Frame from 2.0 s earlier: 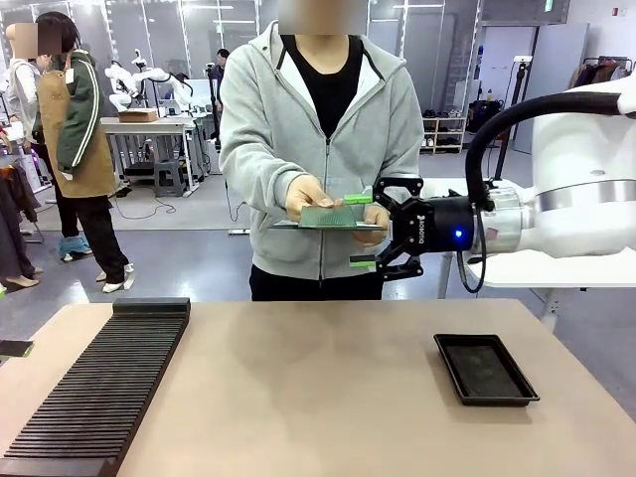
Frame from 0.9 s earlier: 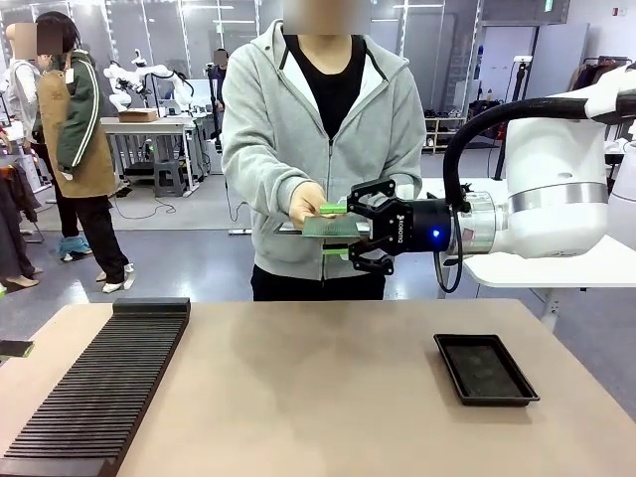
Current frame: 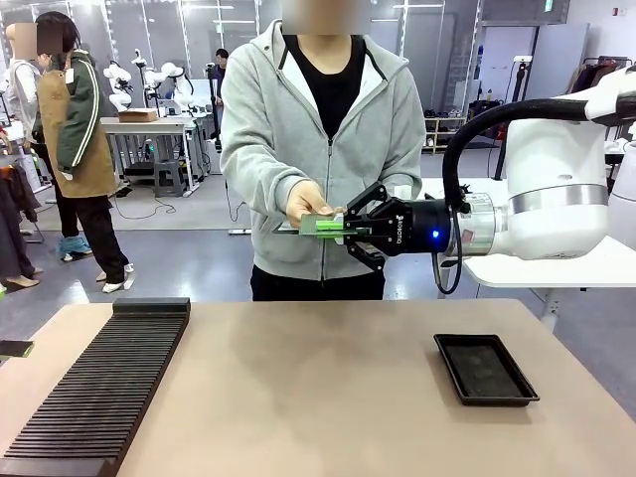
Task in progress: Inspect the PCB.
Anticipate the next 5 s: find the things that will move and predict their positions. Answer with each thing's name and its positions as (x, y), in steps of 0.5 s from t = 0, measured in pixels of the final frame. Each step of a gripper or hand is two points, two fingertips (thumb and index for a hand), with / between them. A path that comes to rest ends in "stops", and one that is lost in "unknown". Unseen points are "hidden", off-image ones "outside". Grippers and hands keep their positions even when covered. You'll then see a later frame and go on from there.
green circuit board: (329, 225) (331, 225) (331, 225) (331, 225) (337, 223) (365, 217) (413, 215) (480, 229) (505, 239) (506, 241) (501, 260)
black clipboard with paper: (330, 231) (329, 232) (332, 233) (334, 234) (336, 235) (336, 236) (337, 236) (338, 234) (329, 226) (315, 219) (306, 214)
red pen: hidden hidden hidden hidden hidden hidden (344, 234) (342, 232) (329, 223) (312, 215) (297, 200)
hand on the left: (329, 212)/(315, 220) (331, 211)/(316, 220) (331, 211)/(316, 220) (330, 211)/(315, 220) (327, 206)/(315, 221) (315, 186)/(313, 230) (302, 172)/(304, 233) (291, 171)/(286, 229) (303, 190)/(294, 214) (313, 204)/(304, 212) (306, 197)/(299, 203)
hand on the right: (372, 223)/(358, 238) (371, 223)/(358, 238) (371, 223)/(359, 240) (372, 223)/(359, 241) (373, 222)/(360, 241) (372, 221)/(358, 241) (373, 222)/(359, 242) (375, 224)/(359, 242) (367, 218)/(353, 235) (357, 212)/(344, 227) (352, 207)/(336, 222)
robot's right gripper: (315, 230)/(315, 227) (317, 231)/(317, 229) (317, 231)/(317, 229) (317, 231)/(317, 229) (317, 231)/(317, 229) (336, 225)/(336, 223) (411, 224)/(411, 222) (482, 246)/(481, 245) (506, 260)/(505, 259) (506, 261)/(505, 260) (501, 280)/(501, 279)

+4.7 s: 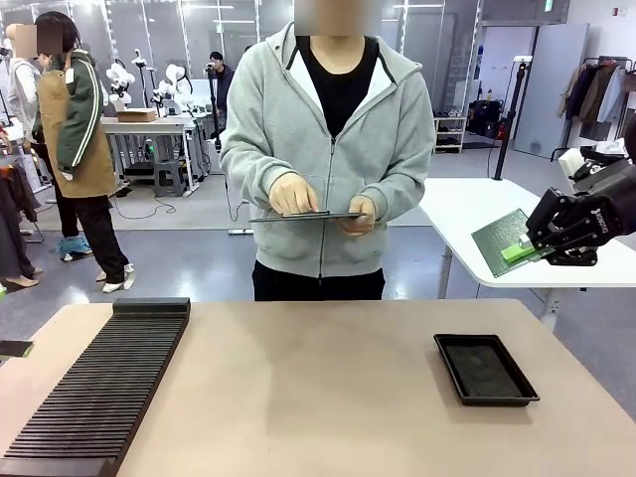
green circuit board: (507, 242) (497, 272) (487, 302) (480, 324) (478, 334) (476, 343) (474, 353) (474, 362) (478, 367) stops
red pen: (306, 212) (291, 192) (276, 172) (277, 164) (295, 171) (299, 170) (297, 171) (297, 172) (303, 172) (313, 169) (308, 169)
hand on the left: (316, 209)/(306, 213) (299, 189)/(295, 197) (282, 169)/(283, 181) (280, 159)/(285, 171) (295, 159)/(302, 171) (294, 153)/(305, 169) (281, 142)/(301, 167) (273, 136)/(299, 167) (287, 137)/(307, 168) (308, 137)/(315, 164) (312, 150)/(310, 164)
hand on the right: (354, 210)/(340, 225) (350, 205)/(333, 221) (347, 201)/(325, 217) (345, 201)/(325, 216) (348, 204)/(333, 217) (351, 204)/(335, 216) stops
robot's right gripper: (506, 262)/(505, 261) (497, 298)/(496, 297) (485, 323)/(484, 322) (478, 338)/(477, 337) (475, 348)/(475, 348) (474, 355)/(473, 355) (475, 369)/(471, 367) (489, 369)/(460, 355) (500, 366)/(463, 352) (510, 355)/(466, 343) (510, 355)/(466, 342)

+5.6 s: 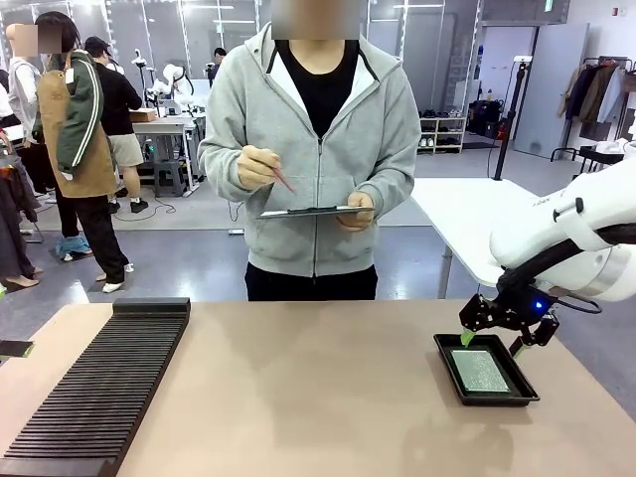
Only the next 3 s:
black clipboard with paper: (316, 212) (317, 211) (322, 215) (320, 215) (316, 215) (305, 215) (300, 210)
red pen: (276, 172) (267, 169) (290, 173) (267, 175) (263, 173) (265, 164) (282, 180)
hand on the left: (276, 157)/(279, 167) (266, 152)/(267, 162) (290, 158)/(290, 167) (264, 161)/(267, 169) (259, 159)/(261, 166) (263, 151)/(269, 160) (288, 173)/(285, 182)
hand on the right: (353, 203)/(337, 217) (355, 203)/(338, 216) (357, 206)/(340, 220) (349, 203)/(334, 219) (344, 202)/(328, 219) (342, 203)/(323, 218) (346, 199)/(326, 214)

